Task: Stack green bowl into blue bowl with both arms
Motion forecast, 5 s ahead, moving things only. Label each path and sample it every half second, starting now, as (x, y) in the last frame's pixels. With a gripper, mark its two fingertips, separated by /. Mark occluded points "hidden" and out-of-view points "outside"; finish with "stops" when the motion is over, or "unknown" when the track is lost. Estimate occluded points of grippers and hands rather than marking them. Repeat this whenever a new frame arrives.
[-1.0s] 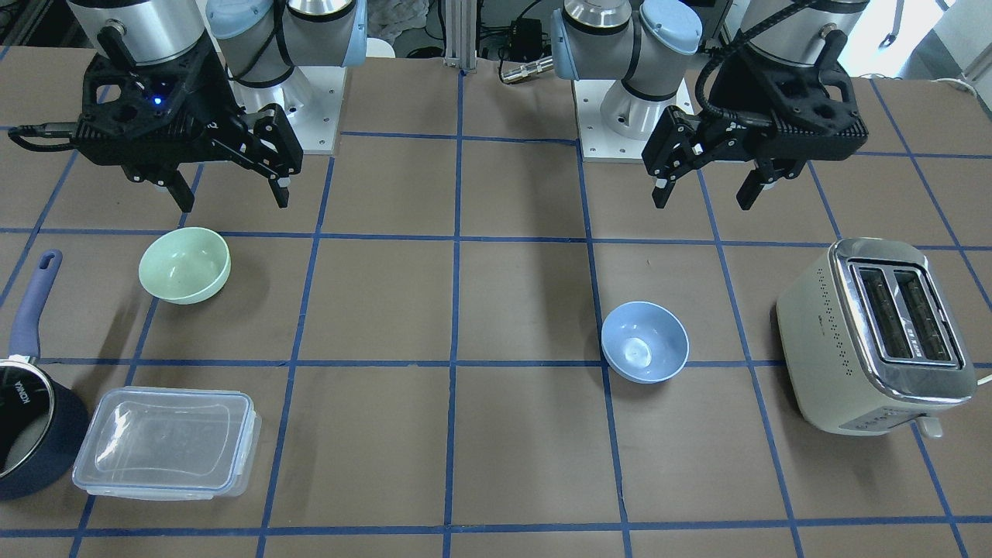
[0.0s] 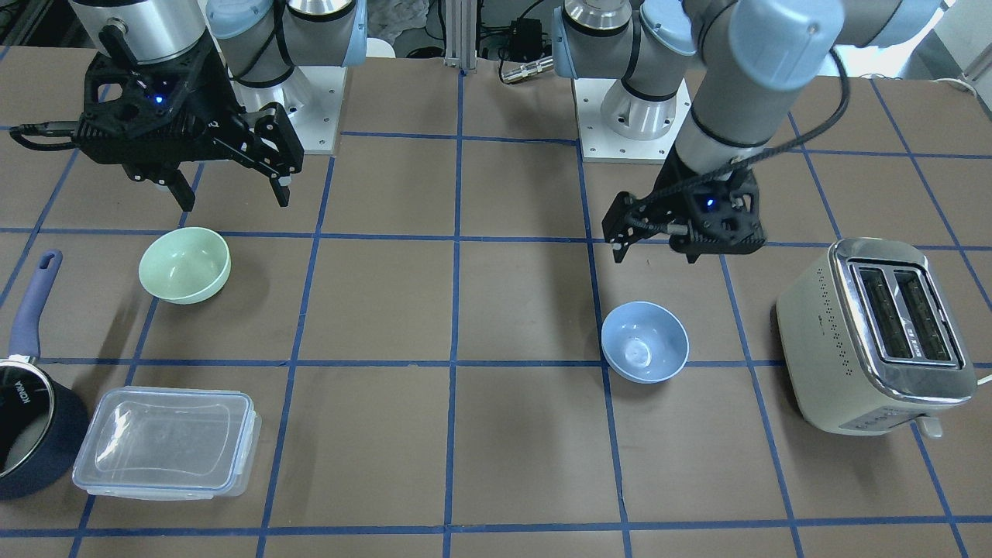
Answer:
green bowl: (184, 265) (184, 265) (184, 265) (184, 265) (184, 265) (184, 265) (185, 265) (210, 271) (280, 289) (342, 302) (387, 303)
blue bowl: (645, 343) (645, 343) (645, 343) (595, 333) (528, 321) (471, 312) (452, 313) stops
robot's left gripper: (688, 256)/(621, 255) (640, 317)/(582, 315) (623, 343)/(573, 342) (603, 349)/(590, 349) (510, 336)/(507, 336) (431, 324)/(428, 324) (453, 332)/(429, 335) (612, 313)/(547, 308) (698, 224)/(628, 221) (747, 198)/(670, 198) (743, 196)/(665, 197)
robot's right gripper: (282, 201)/(196, 206) (280, 207)/(195, 211) (211, 242)/(133, 245) (127, 253)/(57, 254) (126, 256)/(62, 257) (169, 267)/(114, 268) (175, 270)/(146, 270) (159, 273)/(156, 273) (200, 296)/(197, 296) (328, 296)/(325, 296) (402, 287)/(399, 287)

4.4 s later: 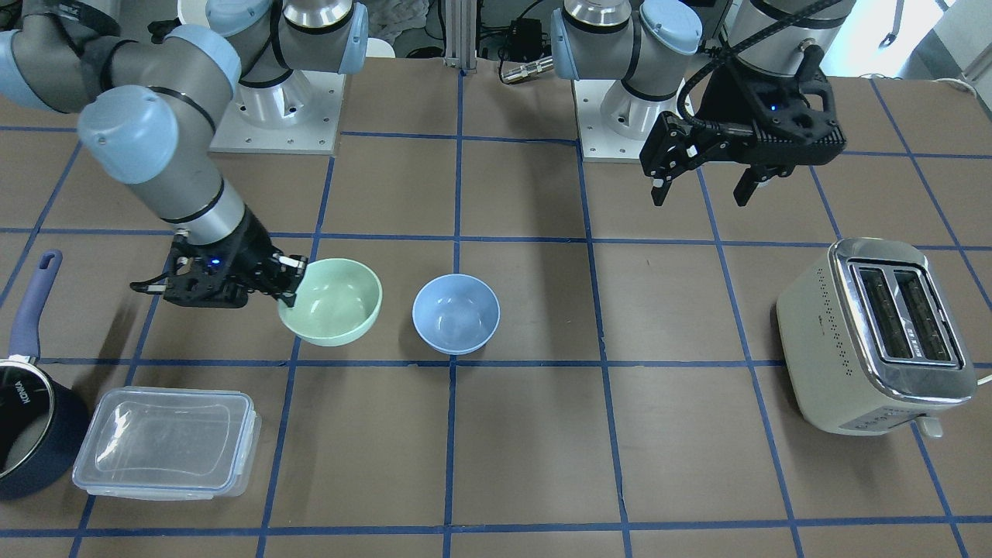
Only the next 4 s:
green bowl: (330, 302) (374, 303) (418, 303) (454, 307) stops
robot's left gripper: (733, 204)/(658, 203) (752, 195)/(672, 196) stops
robot's right gripper: (290, 300)/(287, 300) (392, 286)/(389, 286) (414, 295)/(411, 295) (417, 298)/(412, 298) (425, 295)/(373, 294) (385, 226)/(308, 222) (302, 187)/(217, 187) (232, 192)/(147, 192) (235, 192)/(149, 190)

